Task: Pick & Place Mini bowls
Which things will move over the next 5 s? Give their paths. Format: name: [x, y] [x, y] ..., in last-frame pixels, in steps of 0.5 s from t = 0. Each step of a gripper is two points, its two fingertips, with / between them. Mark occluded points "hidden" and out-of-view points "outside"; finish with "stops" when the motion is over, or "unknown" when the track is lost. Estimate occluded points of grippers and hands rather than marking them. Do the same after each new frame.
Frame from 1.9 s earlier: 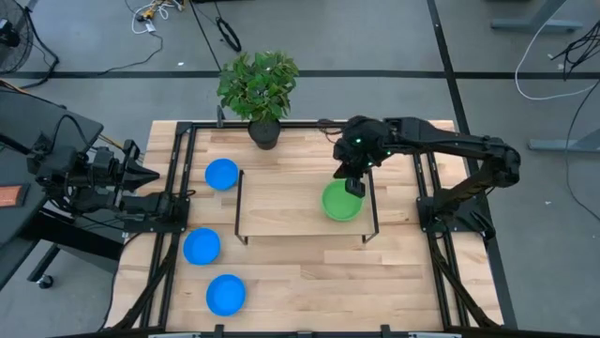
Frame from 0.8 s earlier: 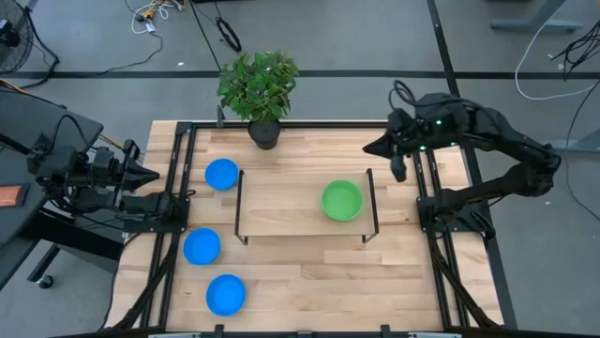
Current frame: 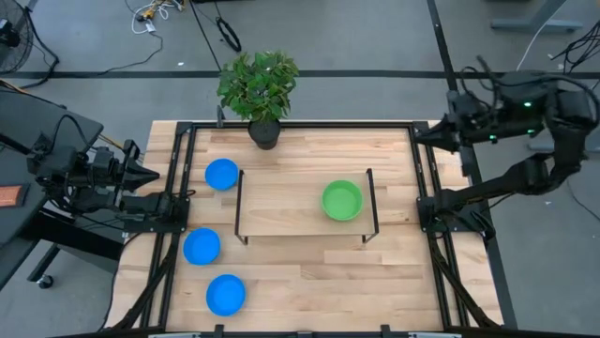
robot's right gripper: [416, 140]/[416, 140] [432, 147]/[432, 147] [439, 145]/[439, 145] [450, 144]/[450, 144] stops

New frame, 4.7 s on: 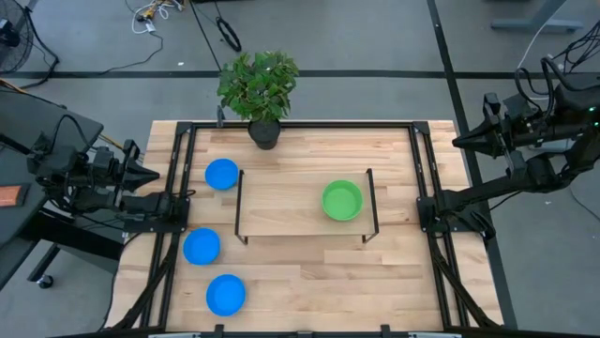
robot's left gripper: [160, 175]/[159, 177] [160, 175]/[159, 176] [151, 167]/[151, 169] [128, 152]/[127, 154] [70, 127]/[70, 127] [49, 105]/[49, 105] [59, 90]/[59, 91] [96, 109]/[96, 109] [111, 130]/[111, 130] [129, 126]/[129, 126] [143, 145]/[143, 145]

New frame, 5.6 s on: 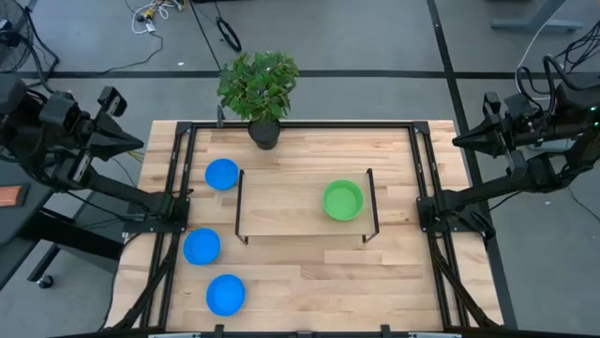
robot's left gripper: [145, 146]/[145, 146] [166, 182]/[166, 182] [195, 200]/[195, 200] [211, 219]/[211, 219] [215, 248]/[215, 248] [207, 275]/[207, 275] [198, 285]/[198, 285] [210, 293]/[210, 293] [215, 300]/[215, 300] [217, 304]/[217, 304] [214, 298]/[215, 299]

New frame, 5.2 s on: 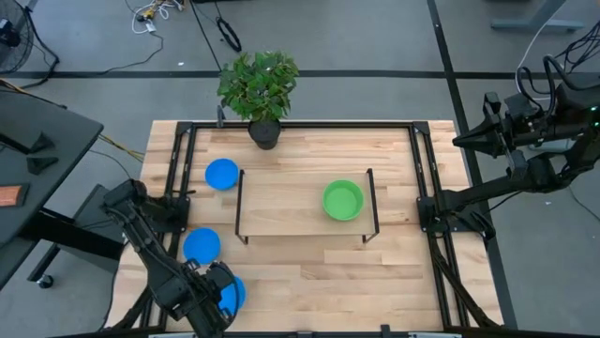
robot's left gripper: [214, 298]/[214, 298] [208, 291]/[208, 291] [209, 293]/[210, 293] [206, 287]/[213, 295] [209, 288]/[216, 295] [209, 289]/[217, 296] [210, 292]/[217, 299] [204, 285]/[211, 292] [205, 285]/[212, 292] [206, 286]/[212, 291] [208, 288]/[210, 290]

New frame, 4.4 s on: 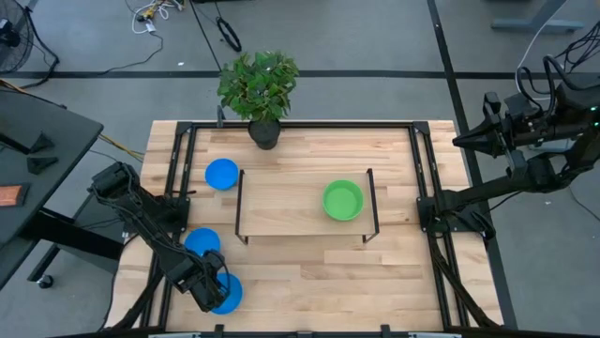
blue mini bowl: [223, 294] [224, 295] [223, 298] [225, 302] [228, 302] [234, 292] [257, 263] [274, 232] [276, 212] [276, 199] [275, 196]
robot's left gripper: [206, 285]/[213, 292] [208, 288]/[211, 290] [210, 289]/[210, 289] [212, 293]/[212, 293] [213, 293]/[213, 293] [215, 282]/[215, 282] [242, 251]/[242, 251] [258, 217]/[258, 217] [261, 190]/[261, 190] [259, 185]/[259, 185] [261, 181]/[261, 181]

